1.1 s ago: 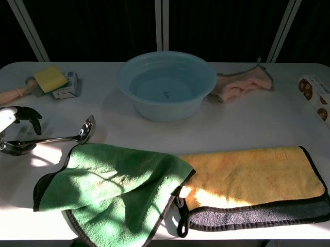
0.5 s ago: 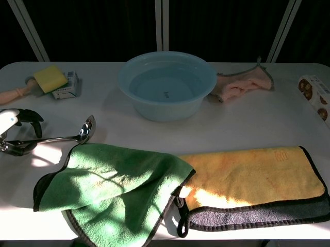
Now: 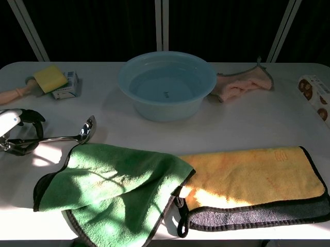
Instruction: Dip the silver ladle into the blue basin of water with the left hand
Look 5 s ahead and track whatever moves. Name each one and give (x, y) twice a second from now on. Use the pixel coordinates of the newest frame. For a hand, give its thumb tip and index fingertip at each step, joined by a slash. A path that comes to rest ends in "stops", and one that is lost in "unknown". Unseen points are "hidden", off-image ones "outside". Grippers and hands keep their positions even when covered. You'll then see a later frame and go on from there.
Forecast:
silver ladle: (57, 137) (63, 134) (61, 122) (58, 92) (76, 51) (121, 52) (138, 63) (142, 67) (143, 76) (143, 81) (143, 83)
left robot hand: (38, 144)/(41, 138) (40, 136)/(43, 131) (33, 121)/(37, 116) (26, 92)/(30, 87) (46, 51)/(51, 47) (97, 52)/(102, 49) (112, 61)/(117, 57) (115, 61)/(121, 55) (121, 67)/(128, 60) (122, 71)/(128, 64) (119, 74)/(124, 67)

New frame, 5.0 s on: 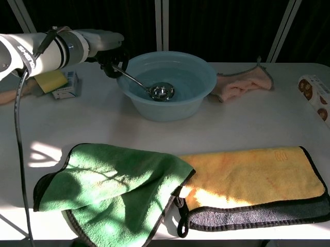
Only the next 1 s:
silver ladle: (143, 83) (139, 72) (136, 60)
left robot hand: (119, 74)/(124, 67) (118, 63)/(123, 58) (117, 52)/(122, 47)

